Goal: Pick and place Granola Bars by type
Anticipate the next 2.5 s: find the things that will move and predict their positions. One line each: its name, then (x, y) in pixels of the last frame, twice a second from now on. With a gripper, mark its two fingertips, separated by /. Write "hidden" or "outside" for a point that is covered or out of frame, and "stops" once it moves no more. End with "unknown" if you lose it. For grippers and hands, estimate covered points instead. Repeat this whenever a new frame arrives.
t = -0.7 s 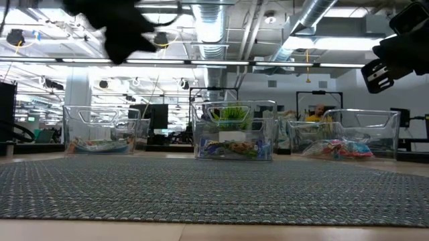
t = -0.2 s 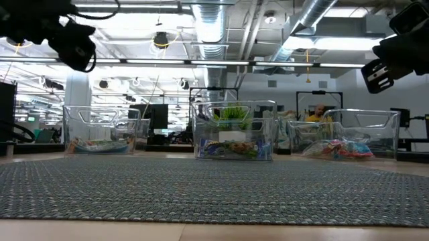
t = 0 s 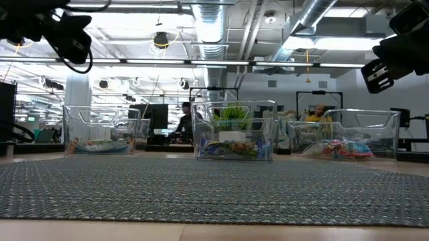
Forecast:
robot's left gripper: (89, 16)/outside (87, 18)/(69, 2) (70, 34)/(44, 19) stops

